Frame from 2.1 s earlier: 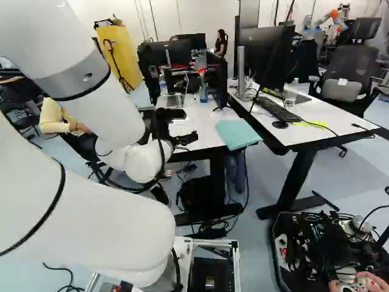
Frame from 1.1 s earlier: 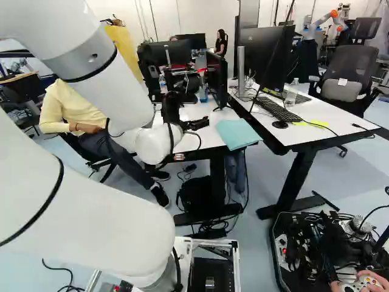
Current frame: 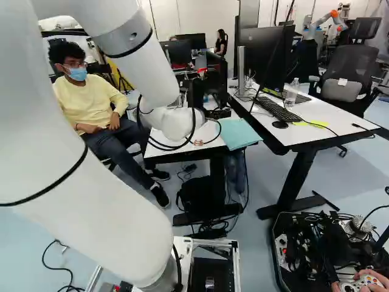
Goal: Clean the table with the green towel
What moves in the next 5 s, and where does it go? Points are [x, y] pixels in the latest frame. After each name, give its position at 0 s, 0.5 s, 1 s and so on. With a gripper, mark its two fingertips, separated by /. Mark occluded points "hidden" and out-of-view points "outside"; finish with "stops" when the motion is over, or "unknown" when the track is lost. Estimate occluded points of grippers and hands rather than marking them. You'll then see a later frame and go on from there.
green towel: [238, 133] [238, 133] [238, 133] [238, 133] [238, 133] [238, 133] [239, 134] [238, 132] [239, 131] [237, 127] [230, 120]
robot's right gripper: [203, 109]/[229, 112] [213, 112]/[238, 115] [221, 114]/[246, 118] [225, 119]/[249, 123] [228, 124]/[251, 129] [229, 128]/[253, 134] [229, 129]/[251, 134] [239, 132]/[242, 133] [240, 129]/[242, 130] [238, 123]/[241, 124] [229, 116]/[232, 116]

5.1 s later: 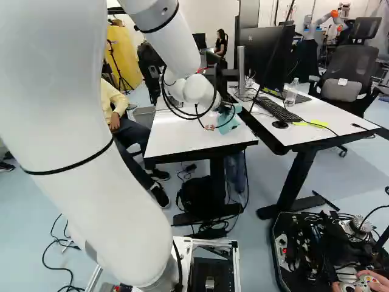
green towel: [229, 119] [220, 109] [213, 106] [208, 103] [207, 104] [206, 107] [205, 111] [205, 114] [205, 116] stops
robot's right gripper: [227, 114]/[230, 114] [219, 104]/[221, 105] [211, 101]/[213, 101] [206, 100]/[208, 100] [205, 98]/[208, 98] [205, 103]/[207, 103] [205, 106]/[207, 106] [205, 109]/[207, 109] [204, 113]/[206, 113] [204, 118]/[206, 118] [203, 119]/[205, 119]

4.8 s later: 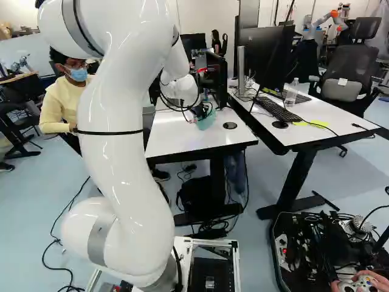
green towel: [205, 119] [204, 118] [198, 116] [193, 117] [188, 119] [190, 121] [196, 123] [202, 122] stops
robot's right gripper: [204, 119]/[206, 119] [202, 117]/[204, 117] [196, 115]/[198, 115] [189, 115]/[191, 115] [184, 118]/[186, 118] [188, 120]/[190, 120] [195, 122]/[197, 122] [203, 121]/[205, 121] [205, 118]/[207, 118] [204, 116]/[206, 117] [201, 116]/[203, 116]

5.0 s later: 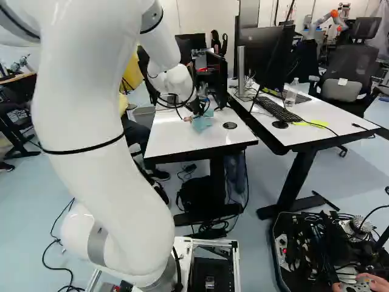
green towel: [202, 120] [196, 123] [194, 123] [198, 120] [203, 116] [205, 116] [207, 117] [207, 119] [207, 121] [204, 120] [200, 118]

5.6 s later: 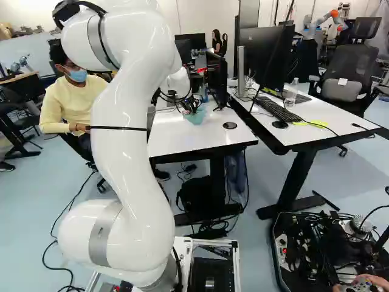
green towel: [195, 115] [190, 118] [192, 121] [197, 123] [204, 123] [210, 121] [209, 119] [205, 120] [200, 121] stops
robot's right gripper: [194, 115]/[196, 115] [189, 118]/[191, 118] [190, 121]/[192, 121] [197, 123]/[200, 123] [206, 122]/[208, 122] [212, 119]/[214, 119] [209, 118]/[212, 118] [208, 117]/[210, 117] [202, 117]/[205, 117] [196, 119]/[198, 119] [197, 119]/[199, 119]

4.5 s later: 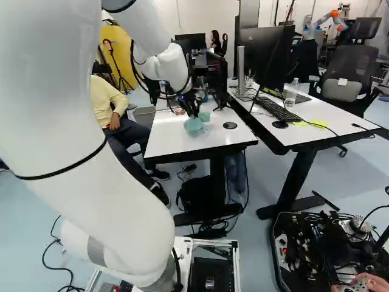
green towel: [196, 123] [198, 122] [201, 119] [203, 117] [204, 117] [206, 116] [206, 119] [205, 120] [203, 118] [196, 116] [192, 115]
robot's right gripper: [196, 119]/[198, 119] [197, 119]/[199, 119] [201, 114]/[204, 115] [204, 112]/[206, 112] [207, 110]/[209, 110] [207, 113]/[209, 113] [206, 117]/[208, 117] [205, 120]/[207, 121] [204, 117]/[206, 118] [197, 116]/[199, 116] [190, 115]/[192, 115]

